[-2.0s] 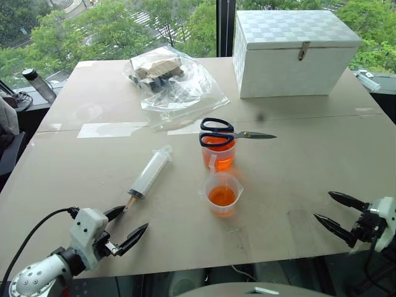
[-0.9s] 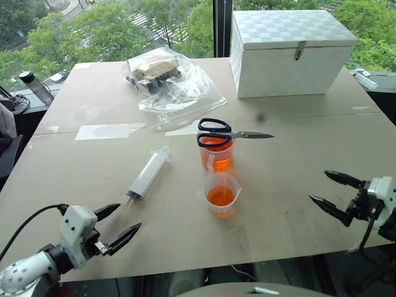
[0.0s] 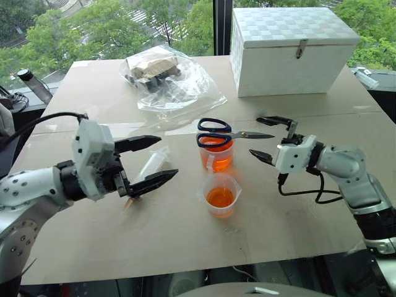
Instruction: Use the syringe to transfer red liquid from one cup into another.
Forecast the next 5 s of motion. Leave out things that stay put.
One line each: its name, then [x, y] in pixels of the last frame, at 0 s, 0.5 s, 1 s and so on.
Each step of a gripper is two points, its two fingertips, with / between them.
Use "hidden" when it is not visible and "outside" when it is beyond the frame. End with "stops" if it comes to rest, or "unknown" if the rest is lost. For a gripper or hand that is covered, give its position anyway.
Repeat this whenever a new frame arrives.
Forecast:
blue-handled scissors: [231, 133] [260, 130] [289, 126] [313, 133] [309, 156] stops
large clear plastic syringe: [149, 174] [149, 174] [149, 174] [149, 174] [149, 174] [149, 174] [149, 171] [149, 163] [149, 155] [183, 69] [220, 88]
left gripper: [161, 139]/[178, 170] [169, 131]/[186, 164] [177, 124]/[194, 159] [182, 123]/[199, 156] [162, 135]/[182, 157] [149, 145]/[169, 160] [148, 151]/[168, 162] [150, 143]/[168, 155] [152, 136]/[168, 148] [184, 47]/[200, 59] [220, 70]/[236, 82]
right gripper: [256, 119]/[249, 150] [281, 125]/[276, 145] [306, 131]/[303, 141] [330, 139]/[325, 146] [328, 136]/[311, 156] [286, 125]/[282, 162] [279, 126]/[279, 169] [277, 126]/[275, 169] [275, 126]/[272, 168] [282, 101]/[274, 139] [291, 46]/[273, 65]

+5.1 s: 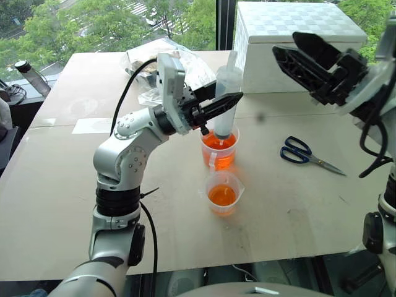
large clear plastic syringe: [227, 98] [223, 106] [221, 112] [218, 116] [218, 116] [218, 114] [215, 105] [217, 102] [222, 99] [223, 79] [223, 83]
left gripper: [226, 82]/[243, 93] [223, 91]/[239, 103] [220, 98]/[235, 110] [219, 105]/[233, 116] [219, 104]/[233, 116] [218, 102]/[232, 113] [215, 95]/[229, 106] [216, 96]/[230, 106] [220, 93]/[235, 105] [222, 74]/[238, 86] [221, 79]/[240, 94]
right gripper: [293, 34]/[272, 48] [267, 52]/[252, 64] [244, 67]/[237, 76] [224, 78]/[223, 86] [220, 78]/[215, 86] [217, 77]/[215, 81] [215, 64]/[212, 68] [229, 57]/[224, 63] [262, 56]/[251, 68] [284, 60]/[273, 72] [302, 60]/[291, 69]

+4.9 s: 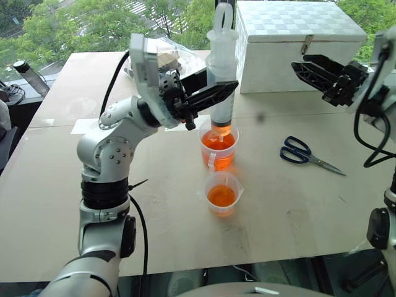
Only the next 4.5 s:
large clear plastic syringe: [222, 73] [229, 125] [233, 144] [234, 146] [237, 148] [236, 148] [236, 148] [162, 120] [145, 162] [151, 162]
left gripper: [220, 69]/[239, 83] [225, 120]/[243, 138] [229, 139]/[246, 158] [231, 140]/[247, 157] [234, 140]/[250, 157] [234, 136]/[251, 154] [235, 132]/[252, 152] [161, 105]/[179, 115] [143, 139]/[160, 148] [140, 125]/[163, 140]
right gripper: [303, 57]/[291, 64] [298, 73]/[293, 88] [263, 90]/[260, 110] [248, 100]/[245, 110] [257, 104]/[256, 114] [269, 101]/[273, 113] [281, 98]/[290, 113] [295, 122]/[297, 131] [293, 164]/[287, 176] [297, 174]/[286, 191]

